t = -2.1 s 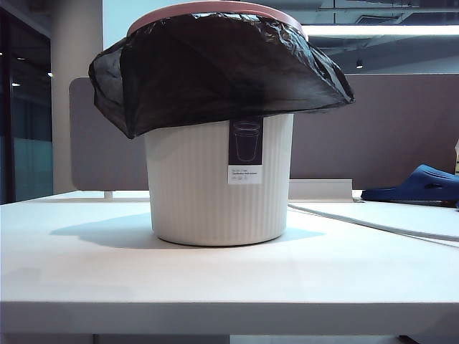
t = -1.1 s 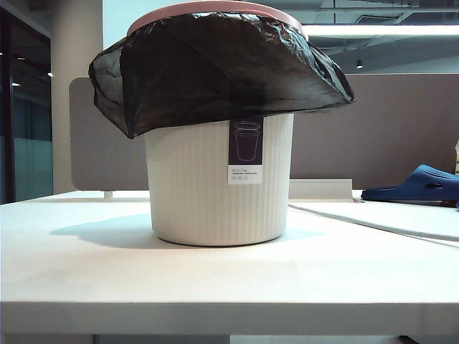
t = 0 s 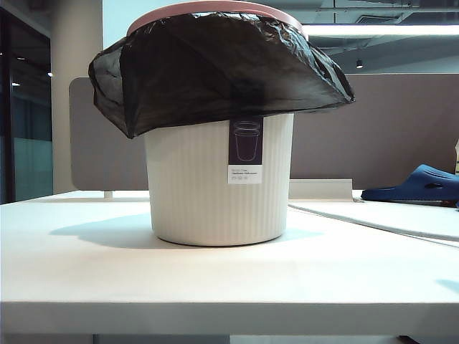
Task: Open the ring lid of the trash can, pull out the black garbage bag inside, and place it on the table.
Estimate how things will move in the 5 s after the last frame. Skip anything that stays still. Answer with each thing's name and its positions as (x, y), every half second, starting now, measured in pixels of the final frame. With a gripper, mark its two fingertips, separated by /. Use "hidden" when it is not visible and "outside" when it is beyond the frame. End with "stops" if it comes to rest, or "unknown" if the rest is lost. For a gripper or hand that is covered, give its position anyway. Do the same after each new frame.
pink ring lid: (217, 20) (217, 20) (217, 20) (217, 20) (217, 21) (217, 21) (217, 20) (217, 14) (216, 6) (216, 17) (217, 24)
robot's right gripper: outside outside outside outside outside/(239, 1) outside outside/(235, 13) outside outside outside outside

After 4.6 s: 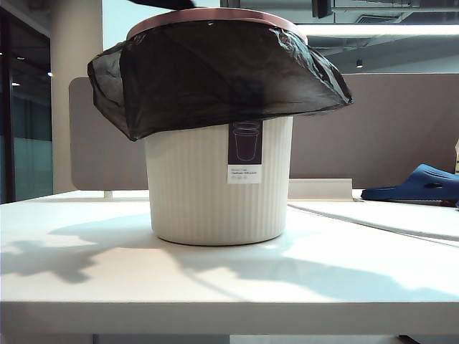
pink ring lid: (217, 24) (217, 24) (217, 24) (217, 24) (217, 24) (216, 19) (215, 12) (214, 7) (213, 4) (211, 2) (208, 2)
robot's left gripper: outside/(189, 0) outside outside outside outside outside outside outside outside outside outside
robot's right gripper: outside outside outside/(256, 2) outside/(261, 12) outside/(253, 24) outside/(246, 12) outside outside outside outside outside

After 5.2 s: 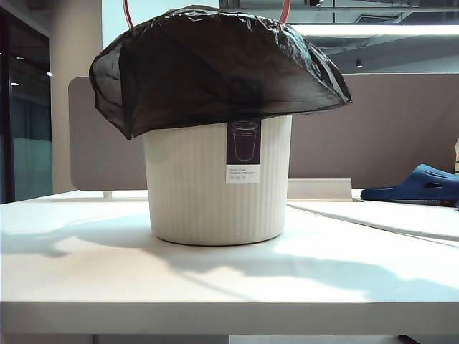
pink ring lid: (207, 1) (202, 1) (201, 1) (199, 1) (194, 9) (192, 26) (191, 30) stops
robot's left gripper: outside outside outside outside outside outside outside (106, 34)/(110, 31) (88, 56)/(90, 52) (77, 5)/(79, 2) outside

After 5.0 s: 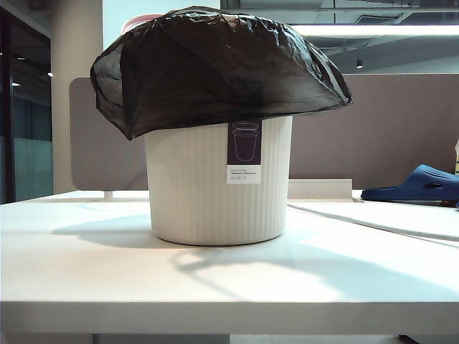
robot's left gripper: outside outside (41, 41)/(42, 39) (61, 45)/(62, 43) (72, 34)/(73, 32) (72, 43)/(73, 41) (70, 68)/(72, 64) (67, 80)/(76, 65) (87, 118)/(95, 102) (96, 128)/(107, 106) (105, 148)/(113, 121)
robot's right gripper: outside outside outside outside outside outside outside/(348, 9) (301, 18)/(322, 48) (281, 58)/(302, 94) (284, 73)/(307, 110) (280, 65)/(301, 104)

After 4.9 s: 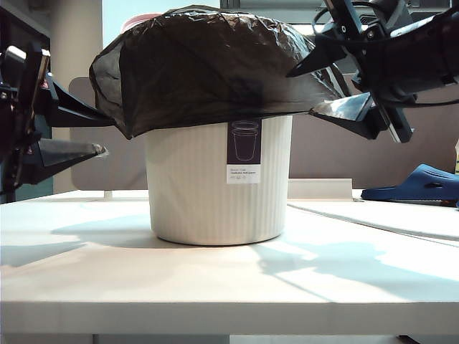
robot's left gripper: (103, 148)/(113, 121) (131, 138)/(138, 111) (140, 127)/(143, 119) (142, 130)/(143, 128) (125, 151)/(131, 131) (128, 135)/(134, 115) (128, 126)/(128, 124) (119, 132)/(123, 120) (122, 113)/(123, 109) (120, 117)/(125, 106) (115, 120)/(125, 106)
robot's right gripper: (281, 68)/(303, 106) (278, 64)/(298, 103) (277, 65)/(297, 103) (275, 64)/(294, 102) (272, 64)/(291, 103) (271, 67)/(291, 106) (271, 67)/(290, 106) (267, 67)/(286, 106) (267, 67)/(286, 106) (267, 82)/(286, 119) (267, 84)/(287, 121)

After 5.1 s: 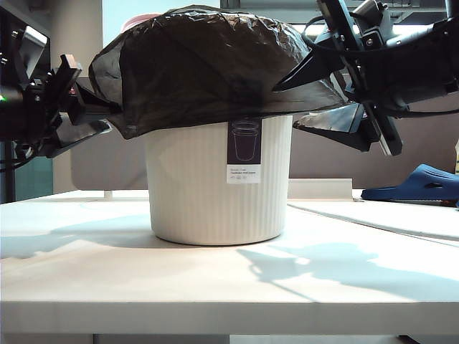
black garbage bag: (216, 70) (216, 70) (216, 70) (215, 69) (214, 67) (206, 65) (203, 52) (215, 46) (226, 44) (232, 42) (232, 42)
robot's left gripper: (108, 124)/(120, 109) (100, 114)/(121, 93) (111, 116)/(117, 109) (118, 111)/(119, 109) (130, 99)/(131, 97) (106, 81)/(106, 79) (97, 34)/(97, 31) outside outside outside outside
robot's right gripper: (267, 84)/(287, 121) (267, 84)/(287, 120) (266, 84)/(287, 120) (266, 84)/(287, 121) (267, 62)/(284, 107) (284, 65)/(300, 121) (266, 36)/(274, 99) outside/(238, 62) outside/(217, 33) outside/(164, 41) outside/(174, 40)

